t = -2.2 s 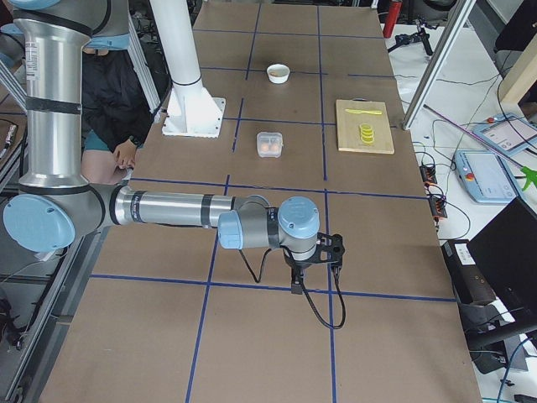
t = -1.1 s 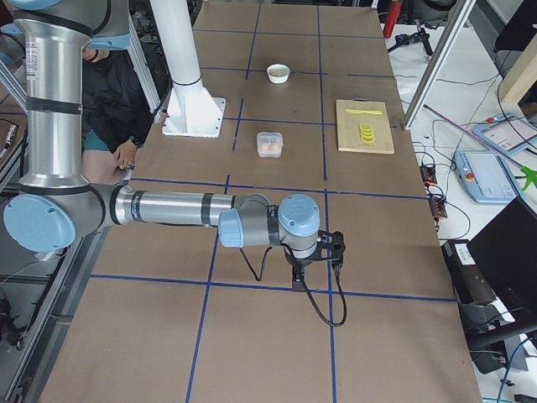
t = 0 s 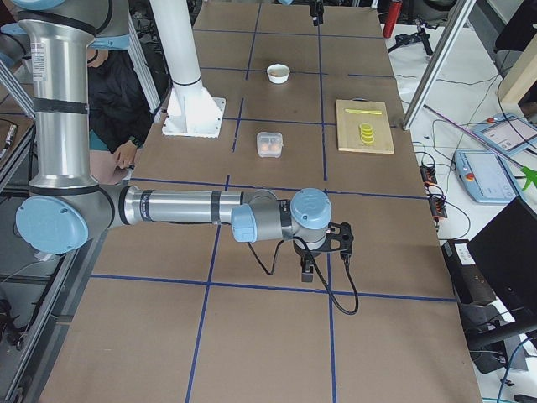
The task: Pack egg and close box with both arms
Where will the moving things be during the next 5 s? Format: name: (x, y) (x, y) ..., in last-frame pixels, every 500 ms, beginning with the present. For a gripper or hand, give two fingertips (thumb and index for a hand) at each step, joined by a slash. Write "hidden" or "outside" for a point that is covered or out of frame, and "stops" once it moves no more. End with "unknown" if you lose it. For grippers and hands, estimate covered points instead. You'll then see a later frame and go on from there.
brown egg: (277, 75) (277, 75) (277, 75) (277, 75) (277, 75) (276, 75) (275, 76) (273, 77) (273, 76) (275, 73) (287, 68)
hand on the left: (92, 52)/(86, 61) (93, 52)/(87, 62) (94, 53)/(88, 63) (95, 53)/(89, 64) (96, 60)/(89, 70) (97, 76)/(89, 83) (98, 85)/(89, 90) (98, 86)/(90, 90) stops
robot's left gripper: (322, 25)/(317, 27) (301, 42)/(299, 45) (289, 54)/(288, 60) (284, 63)/(284, 69) (282, 65)/(282, 72) (278, 69)/(277, 76) (275, 71)/(274, 78) (273, 73)/(272, 80) (271, 74)/(270, 80) (274, 69)/(274, 75) (286, 64)/(287, 69)
robot's right gripper: (307, 245)/(307, 275) (316, 241)/(312, 270) (318, 240)/(315, 269) (319, 238)/(316, 267) (318, 238)/(316, 267) (319, 237)/(316, 267) (319, 235)/(317, 265) (320, 231)/(318, 260) (320, 228)/(319, 257) (320, 225)/(319, 254) (321, 222)/(319, 251)

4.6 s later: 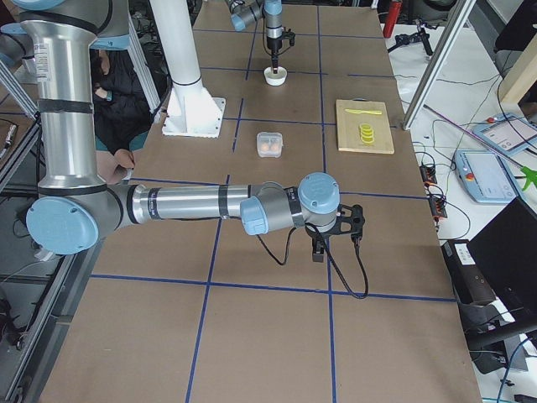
brown egg: (275, 72) (288, 68) (286, 87) (283, 110) (280, 119) (278, 127) (276, 134) (275, 139) hidden hidden hidden
hand on the left: (98, 87)/(92, 91) (100, 89)/(94, 91) (101, 89)/(96, 92) (103, 90)/(98, 93) (103, 90)/(99, 94) (103, 90)/(99, 94) (101, 76)/(97, 78) (99, 58)/(94, 56) outside outside outside
robot's left gripper: (275, 68)/(275, 74) (287, 65)/(288, 69) (289, 82)/(292, 82) (282, 109)/(285, 108) (282, 125)/(284, 124) (278, 130)/(280, 129) (277, 130)/(279, 129) (285, 124)/(286, 123) (299, 102)/(299, 102) (311, 65)/(310, 67) (328, 38)/(327, 42)
robot's right gripper: (320, 225)/(319, 254) (321, 222)/(319, 251) (321, 221)/(319, 251) (321, 222)/(319, 251) (321, 223)/(318, 252) (321, 223)/(318, 252) (320, 224)/(318, 253) (321, 221)/(319, 250) (319, 200)/(318, 227) (307, 174)/(305, 195) (283, 174)/(283, 177)

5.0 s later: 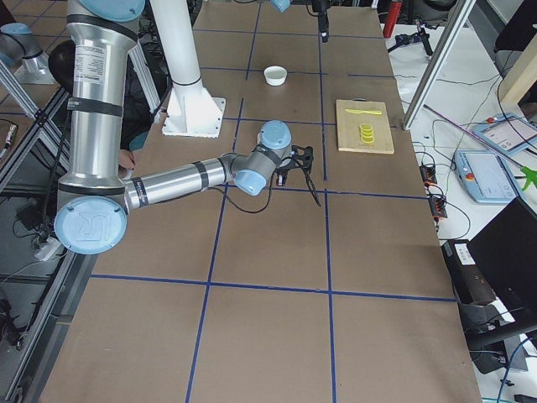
hand on the left: outside outside outside outside (98, 98)/(94, 101) (98, 98)/(93, 100) (98, 88)/(94, 91) (99, 69)/(95, 73) (100, 55)/(96, 60) outside outside
robot's left gripper: (327, 40)/(326, 43) (334, 28)/(332, 33) (335, 27)/(332, 32) (332, 28)/(328, 34) (333, 20)/(327, 27) (331, 10)/(324, 18) outside/(325, 4) outside outside outside outside/(304, 1)
robot's right gripper: (284, 175)/(284, 178) (273, 158)/(273, 158) (266, 140)/(266, 140) (269, 109)/(269, 109) (282, 91)/(281, 106) (306, 104)/(304, 122) (319, 148)/(325, 166) (307, 205)/(316, 229) (296, 228)/(303, 254) (295, 244)/(299, 273) (291, 253)/(293, 283)

